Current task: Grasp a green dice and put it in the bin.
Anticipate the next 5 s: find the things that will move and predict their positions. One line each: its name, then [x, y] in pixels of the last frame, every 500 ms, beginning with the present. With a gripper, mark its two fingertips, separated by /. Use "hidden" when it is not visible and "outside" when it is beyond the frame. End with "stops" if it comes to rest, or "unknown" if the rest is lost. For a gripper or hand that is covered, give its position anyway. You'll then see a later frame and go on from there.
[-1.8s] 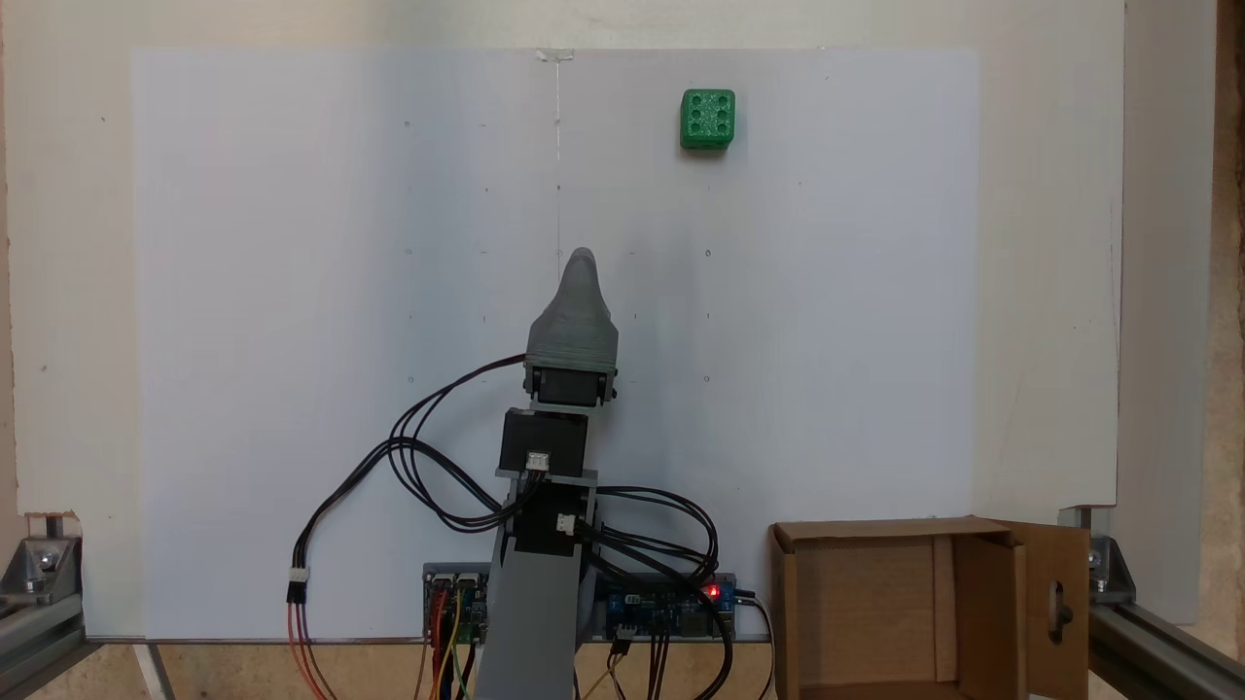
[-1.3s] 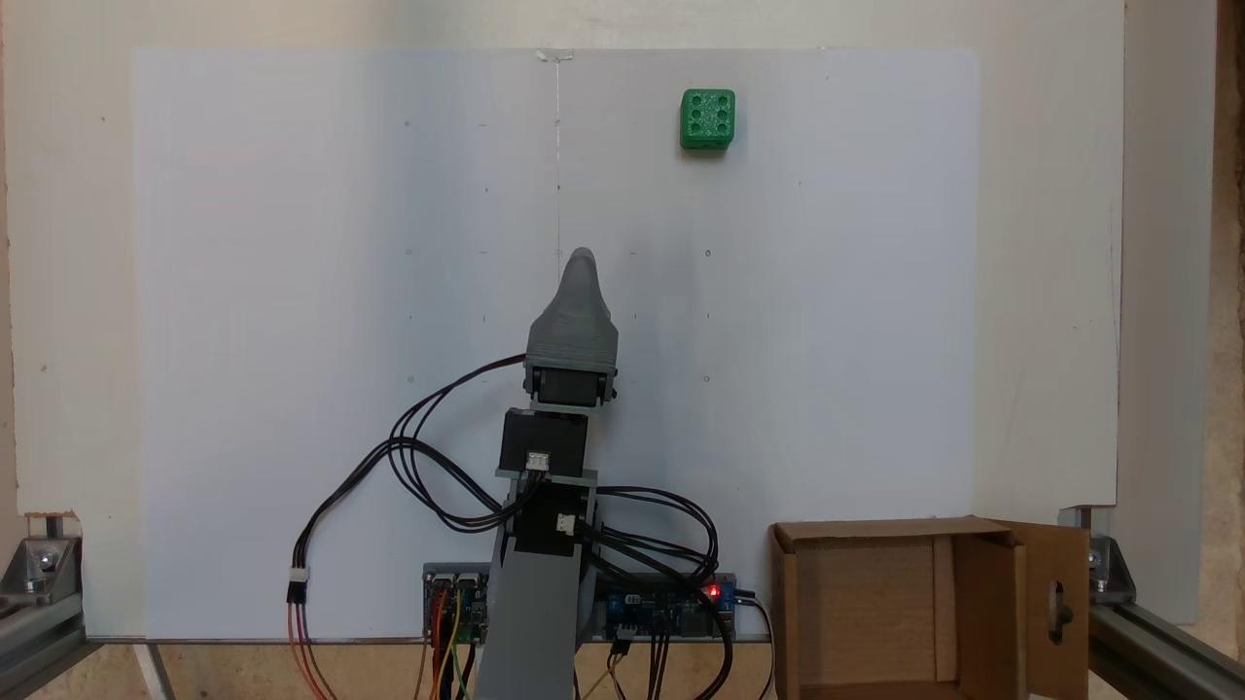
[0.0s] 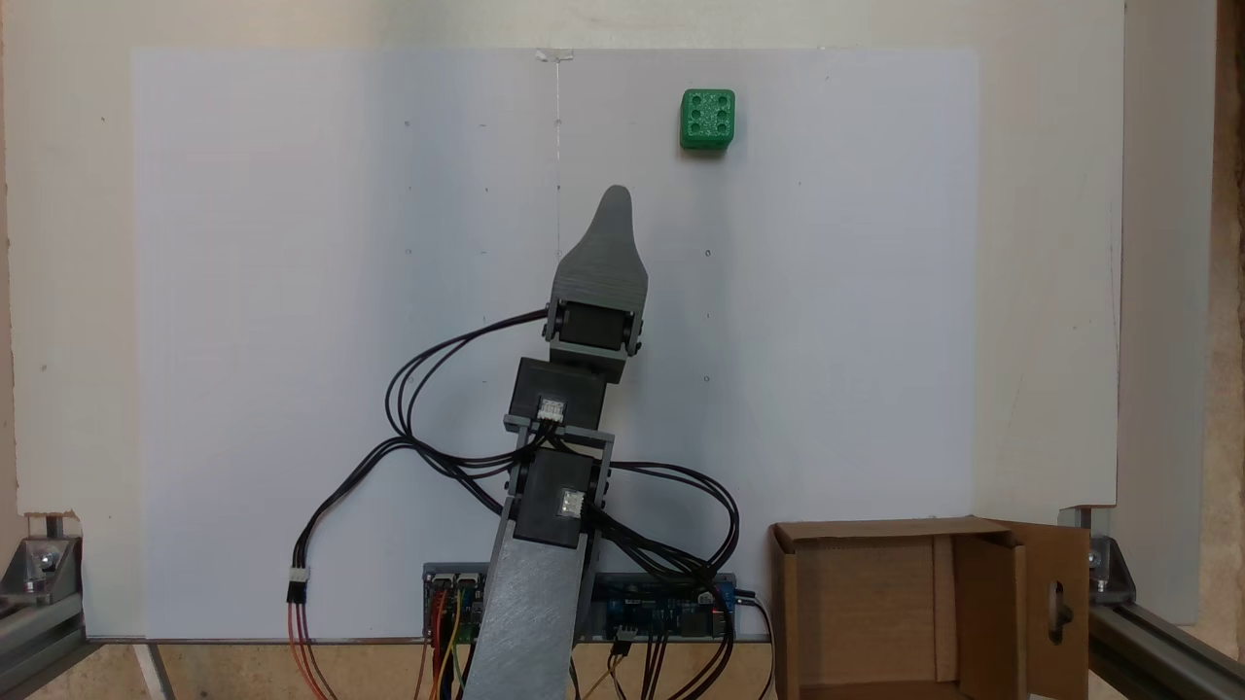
gripper: [611, 186]/[604, 215] [639, 128]/[615, 200] [702, 94]/[667, 176] [673, 52]/[660, 144] [678, 60]/[670, 149] [706, 72]/[699, 157] [720, 36]/[712, 125] stops

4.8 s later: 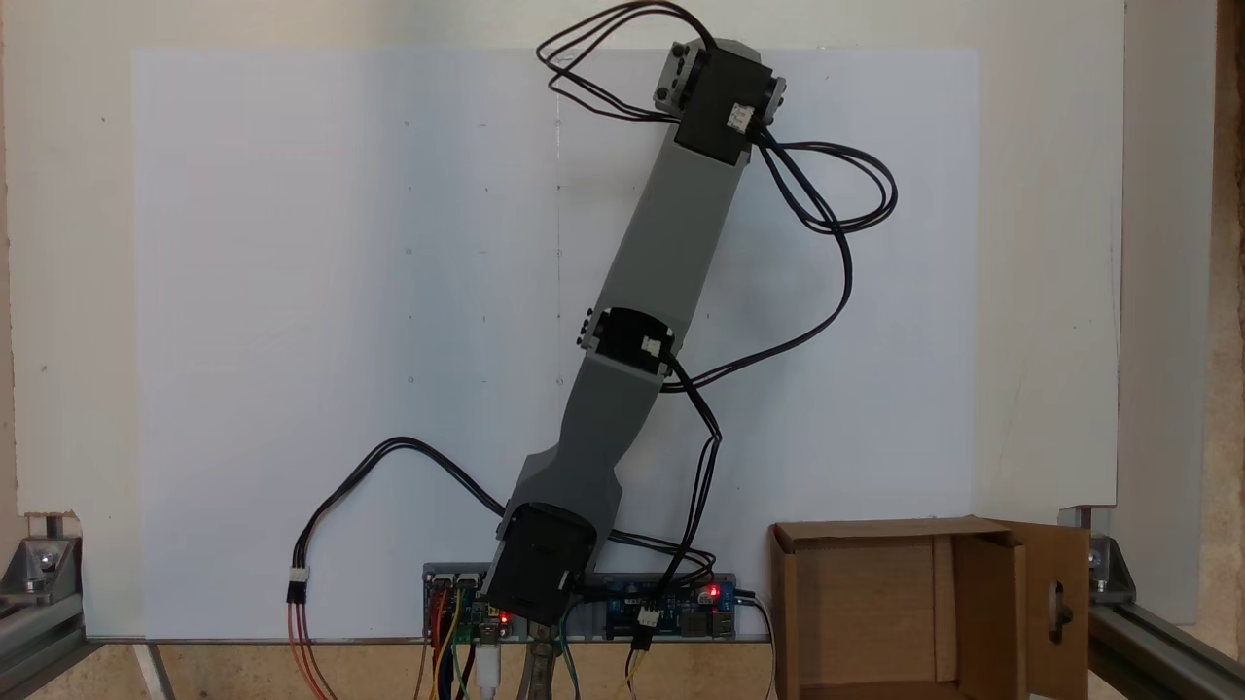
gripper: [717, 37]/[707, 119] [716, 39]/[706, 120] [718, 38]/[708, 118] [716, 44]/[706, 121] [717, 47]/[707, 120] [726, 43]/[715, 116] [722, 77]/[716, 116] [711, 101]/[705, 140] [701, 132]/[695, 172] [766, 196]/[751, 235] [864, 347]/[830, 376]

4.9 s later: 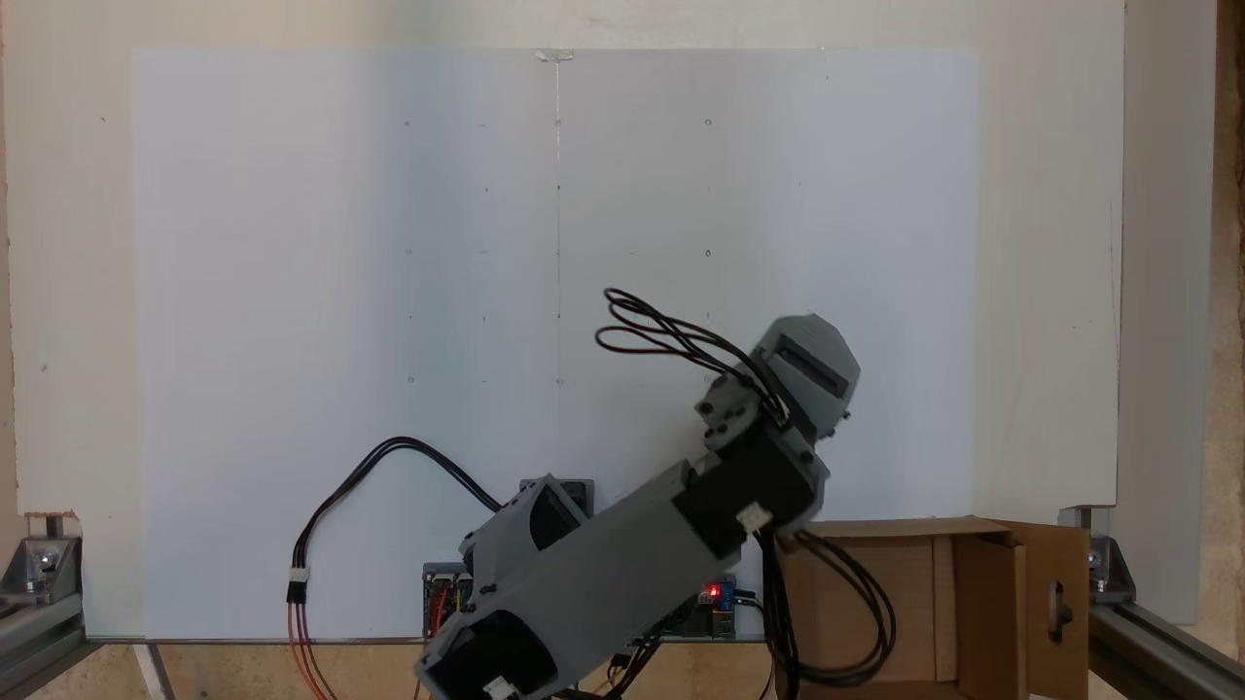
green dice: hidden [825, 506] [896, 580] [917, 620] [895, 589] stops
gripper: [836, 315]/[806, 347] [888, 493]/[844, 507] [960, 596]/[910, 595] [983, 645]/[936, 636] [1018, 656]/[926, 637] [1052, 388]/[952, 405] [785, 39]/[736, 124] outside/[531, 87] [563, 66]/[560, 130] [546, 163]/[547, 184] [539, 209]/[541, 226]

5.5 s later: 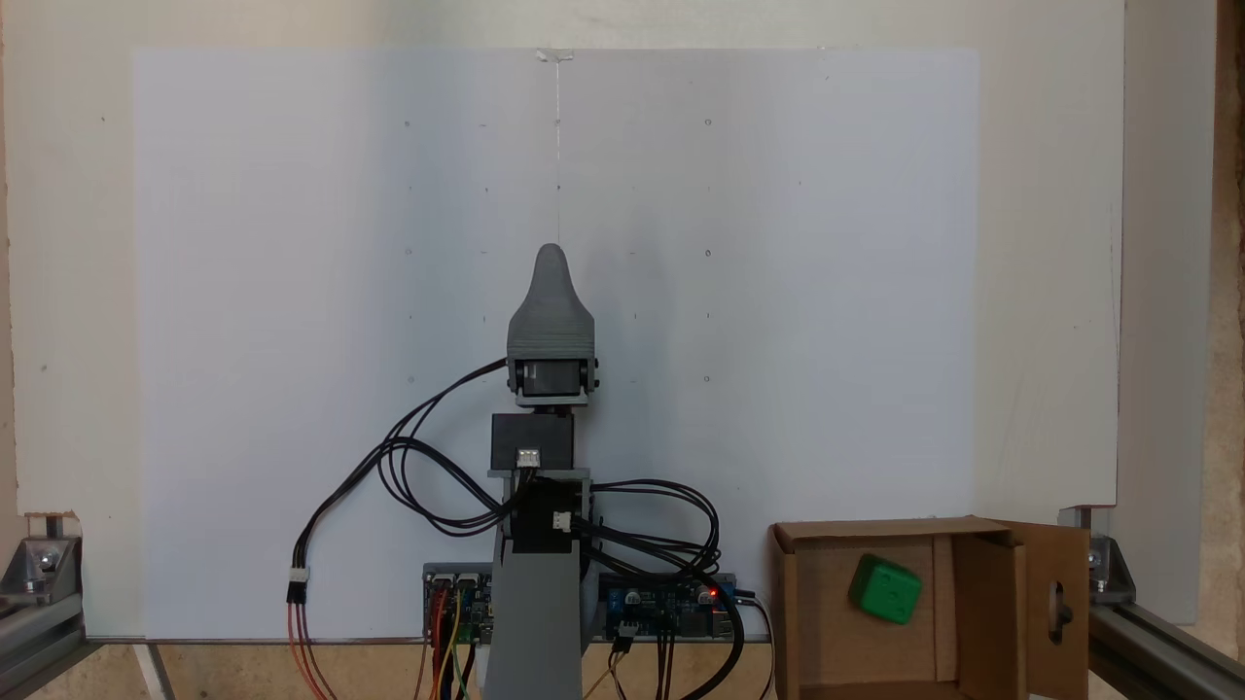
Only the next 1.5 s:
gripper: [545, 252]/[546, 259] [542, 278]/[543, 268] stops

